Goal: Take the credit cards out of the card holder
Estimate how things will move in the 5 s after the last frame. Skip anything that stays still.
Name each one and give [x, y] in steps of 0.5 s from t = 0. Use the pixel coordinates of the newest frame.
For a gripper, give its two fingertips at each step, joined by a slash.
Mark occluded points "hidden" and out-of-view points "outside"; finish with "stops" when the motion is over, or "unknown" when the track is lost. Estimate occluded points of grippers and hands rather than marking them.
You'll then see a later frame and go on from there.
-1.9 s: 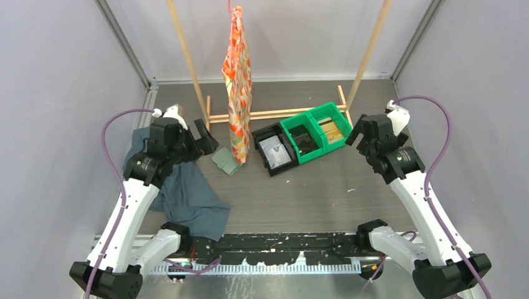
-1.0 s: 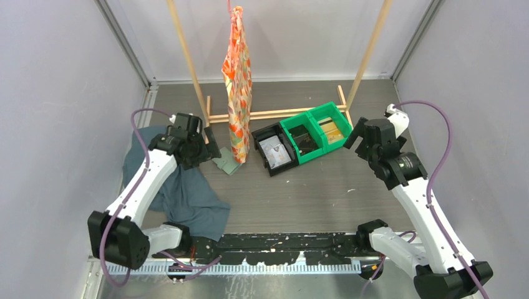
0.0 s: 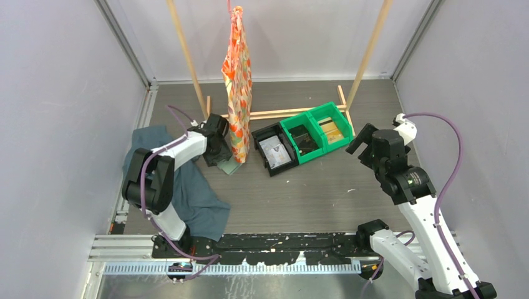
green card holder: [226, 161] [226, 161] [228, 168] [225, 186] [224, 188] [224, 188] [224, 188] [228, 190] stops
robot's left gripper: [217, 164]/[227, 159] [219, 161]/[225, 159] [221, 162]/[226, 160] [213, 178]/[226, 175] [215, 179]/[223, 178] [217, 184]/[224, 183] [219, 184]/[222, 183] [226, 185]/[228, 185] [248, 193]/[248, 193] [216, 188]/[228, 185] [221, 191]/[227, 190]
robot's right gripper: [353, 142]/[377, 157] [352, 143]/[375, 157] [350, 144]/[374, 158] [348, 144]/[371, 158] [349, 144]/[372, 157] [349, 145]/[373, 159] [349, 146]/[373, 159] [349, 146]/[373, 160] [347, 148]/[370, 161] [347, 150]/[370, 163] [332, 152]/[354, 163]

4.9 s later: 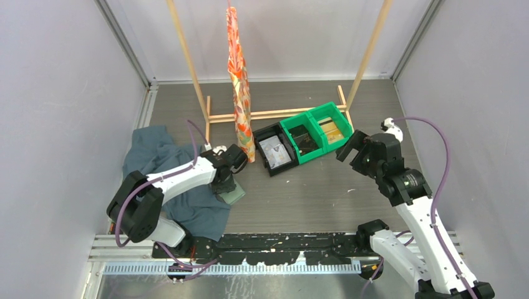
green card holder: [231, 192] [233, 189] [236, 186] [240, 186] [249, 186] [253, 187] [253, 187] [253, 187] [253, 187] [254, 186] [259, 185]
robot's left gripper: [220, 192]/[227, 190] [220, 191]/[228, 189] [225, 185]/[235, 184] [229, 184]/[233, 184] [250, 190]/[251, 190] [268, 197]/[268, 198] [248, 190]/[250, 190] [234, 186]/[237, 185] [239, 184]/[242, 184] [235, 184]/[240, 183] [246, 178]/[251, 177]
robot's right gripper: [337, 151]/[360, 163] [315, 162]/[337, 169] [314, 160]/[337, 168] [314, 160]/[337, 168] [314, 160]/[336, 168] [314, 162]/[336, 170] [282, 185]/[304, 188] [292, 174]/[314, 180] [288, 182]/[307, 185] [271, 187]/[286, 188] [312, 179]/[327, 183]

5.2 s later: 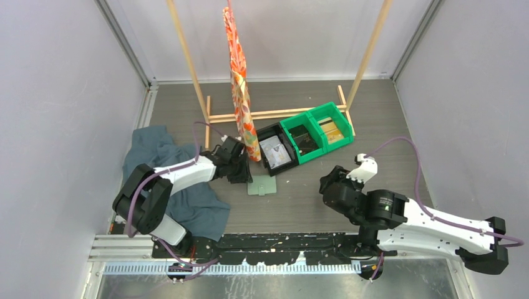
green card holder: [262, 185] [273, 192] [271, 192] [278, 193] [278, 193] [278, 193] [278, 193] [289, 198] stops
robot's left gripper: [247, 181]/[252, 180] [249, 188]/[262, 189] [252, 190]/[262, 192] [264, 202]/[270, 202] [259, 199]/[265, 199] [263, 197]/[268, 196] [263, 197]/[268, 196] [255, 199]/[260, 199] [253, 195]/[260, 195] [249, 194]/[257, 195] [262, 193]/[270, 195]
robot's right gripper: [322, 179]/[337, 184] [316, 181]/[333, 186] [286, 190]/[301, 192] [282, 190]/[293, 192] [275, 190]/[285, 191] [277, 190]/[284, 190] [284, 189]/[284, 189] [304, 194]/[310, 195] [297, 189]/[306, 192] [291, 195]/[300, 196] [308, 196]/[315, 199]

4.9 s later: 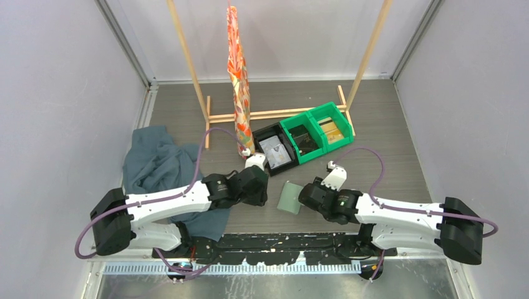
robot's left gripper: [258, 195]/[266, 197] [278, 195]/[287, 200] [286, 202]/[300, 211] [292, 201]/[302, 207] [298, 203]/[298, 203] [286, 196]/[288, 197] [276, 194]/[278, 195] [274, 193]/[277, 194] [258, 185]/[262, 186] [254, 191]/[258, 192] [268, 202]/[272, 203]
robot's right gripper: [307, 195]/[315, 198] [313, 202]/[318, 205] [317, 204]/[321, 207] [320, 205]/[324, 208] [321, 206]/[325, 209] [311, 198]/[322, 205] [310, 196]/[317, 200] [312, 196]/[312, 196] [289, 190]/[290, 190] [306, 194]/[306, 194] [331, 207]/[331, 208]

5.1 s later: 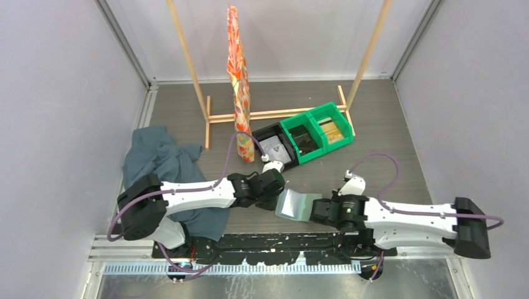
robot's left gripper: [272, 204]/[276, 205] [278, 203]/[282, 204] [282, 206]/[286, 207] [284, 204]/[287, 205] [284, 201]/[288, 202] [285, 201]/[294, 203] [313, 209]/[319, 210] [317, 217]/[322, 218] [283, 194]/[297, 196] [288, 202]/[301, 203] [293, 202]/[299, 203]
robot's right gripper: [333, 208]/[333, 209] [319, 198]/[332, 203] [309, 191]/[320, 196] [302, 198]/[309, 201] [313, 207]/[319, 210] [314, 208]/[320, 212] [321, 206]/[326, 210] [330, 198]/[335, 202] stops

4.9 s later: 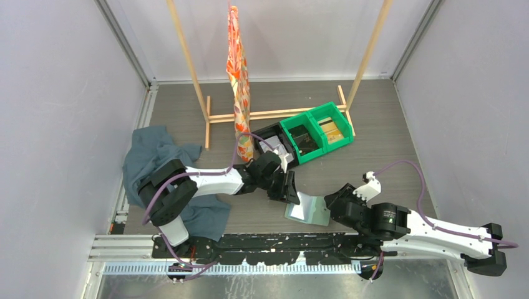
robot's left gripper: [291, 202]/[299, 203] [292, 201]/[301, 202] [293, 202]/[303, 202] [297, 207]/[306, 208] [311, 210]/[320, 212] [315, 220]/[324, 221] [316, 224]/[325, 225] [317, 224]/[325, 224] [313, 222]/[322, 223] [309, 209]/[317, 210] [300, 210]/[310, 211]
robot's right gripper: [326, 198]/[333, 202] [321, 198]/[328, 202] [321, 198]/[327, 202] [322, 198]/[329, 202] [325, 198]/[332, 202] [328, 198]/[334, 202] [323, 199]/[325, 201] [324, 206]/[324, 207] [321, 210]/[322, 211] stops

